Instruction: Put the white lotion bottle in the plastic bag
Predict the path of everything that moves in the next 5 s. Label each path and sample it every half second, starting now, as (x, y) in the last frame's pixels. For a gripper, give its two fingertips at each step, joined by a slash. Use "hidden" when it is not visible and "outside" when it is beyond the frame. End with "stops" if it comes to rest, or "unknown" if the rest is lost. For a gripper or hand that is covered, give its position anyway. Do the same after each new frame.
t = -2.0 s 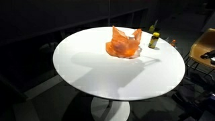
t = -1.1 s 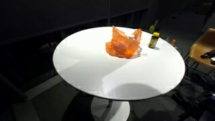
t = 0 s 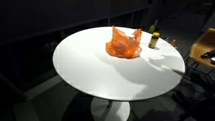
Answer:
white lotion bottle: (136, 36) (136, 36) (136, 36) (136, 36) (136, 36) (136, 36) (136, 36) (136, 36) (134, 29) (131, 26) (128, 25)
robot gripper: (149, 4)/(164, 5) (147, 4)/(162, 5) (144, 6)/(159, 7) (140, 12)/(154, 13) (133, 22)/(148, 23) (132, 29)/(144, 29) (133, 32)/(142, 32) (135, 31)/(140, 31) (133, 23)/(138, 23) (129, 19)/(135, 19) (126, 17)/(132, 17)

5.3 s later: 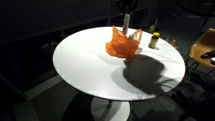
white lotion bottle: (126, 24) (125, 32) (125, 34) (124, 35) (124, 37) stops
robot gripper: (124, 16)/(130, 16) (123, 25)/(129, 25) (122, 28)/(129, 27) (121, 30)/(129, 29) (119, 29)/(131, 28) (120, 24)/(134, 23) (125, 20)/(139, 22) (123, 26)/(137, 28) (122, 33)/(135, 33) (121, 34)/(135, 35) (121, 35)/(134, 36)

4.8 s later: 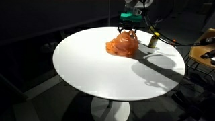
white lotion bottle: (125, 39) (125, 39) (125, 39) (125, 39) (125, 39) (125, 39) (125, 39) (125, 39) (125, 38) (124, 35) (122, 32)
robot gripper: (121, 35)/(135, 36) (121, 36)/(133, 36) (123, 34)/(128, 34) (123, 33)/(127, 33) (121, 34)/(130, 35) (120, 36)/(131, 36) (119, 37)/(132, 38) (120, 36)/(131, 37) (121, 35)/(130, 36) (120, 31)/(127, 32) (118, 27)/(125, 28)

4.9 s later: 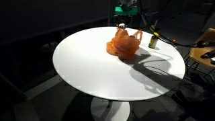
white lotion bottle: (122, 32) (120, 32) (123, 29) (126, 30) (128, 32) (130, 36) hidden hidden hidden hidden hidden
robot gripper: (119, 27)/(125, 28) (116, 27)/(123, 28) (119, 25)/(125, 25) (121, 27)/(128, 26) (124, 30)/(131, 29) (126, 34)/(134, 33) (126, 29)/(137, 28) (127, 25)/(141, 23) (134, 14)/(149, 13) (143, 7)/(158, 7) (148, 6)/(163, 5)

